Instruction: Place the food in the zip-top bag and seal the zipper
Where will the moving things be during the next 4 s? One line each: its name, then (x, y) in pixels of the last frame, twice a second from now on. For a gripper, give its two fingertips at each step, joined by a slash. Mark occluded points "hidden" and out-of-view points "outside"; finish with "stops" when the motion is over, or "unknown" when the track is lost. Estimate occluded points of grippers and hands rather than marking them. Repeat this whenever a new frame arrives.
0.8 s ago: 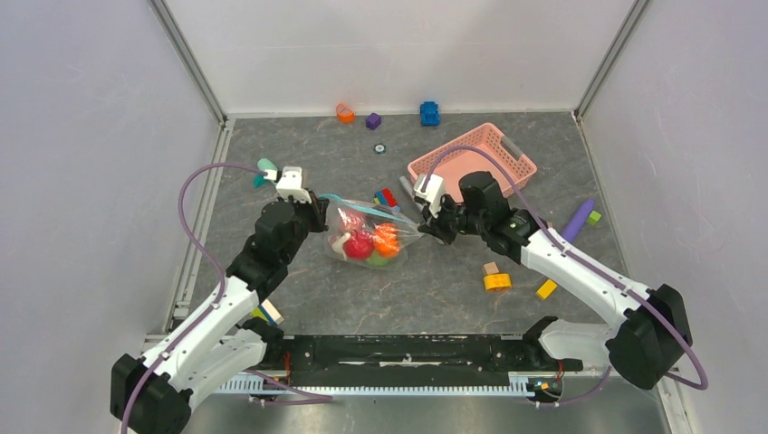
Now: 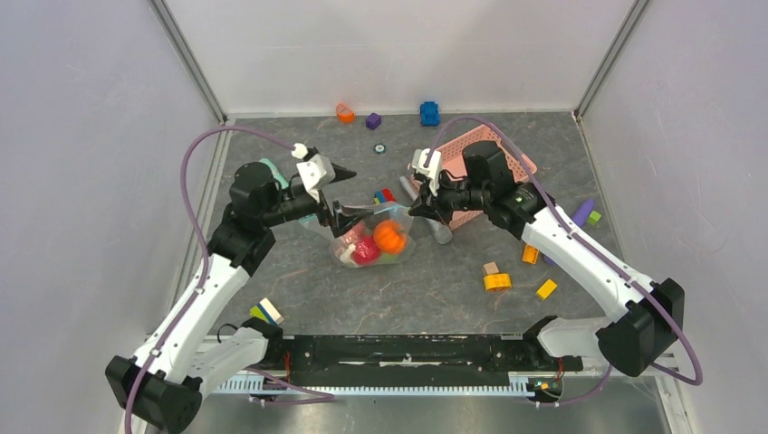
clear zip-top bag: (370, 235) (371, 235) (372, 235) (374, 236) (368, 241) (374, 259) (379, 277) (363, 273) (349, 267)
orange toy pumpkin: (389, 236) (390, 237) (392, 237) (397, 235) (394, 238) (401, 253) (408, 269) (386, 258) (366, 247)
red toy fruit: (364, 249) (365, 249) (367, 250) (373, 252) (372, 258) (381, 277) (391, 296) (372, 284) (354, 271)
green toy vegetable: (386, 248) (388, 248) (390, 248) (395, 247) (392, 252) (398, 272) (405, 293) (393, 286) (383, 281)
white toy garlic: (347, 254) (347, 254) (350, 255) (357, 258) (357, 267) (368, 289) (379, 311) (361, 304) (344, 299)
toy peach: (352, 236) (353, 237) (354, 238) (357, 239) (355, 249) (363, 284) (372, 320) (366, 317) (361, 312)
robot's left gripper: (358, 175)/(373, 210) (384, 202)/(393, 234) (386, 211)/(386, 211) (387, 209)/(387, 209) (380, 216)/(380, 216) (393, 227)/(393, 227) (393, 241)/(393, 241) (317, 233)/(350, 227) (247, 217)/(282, 198)
robot's right gripper: (410, 209)/(410, 209) (408, 209)/(408, 209) (414, 208)/(414, 208) (422, 204)/(422, 204) (433, 210)/(453, 176) (469, 187)/(508, 168) (485, 190)/(527, 180) (488, 191)/(529, 183) (520, 191)/(560, 195)

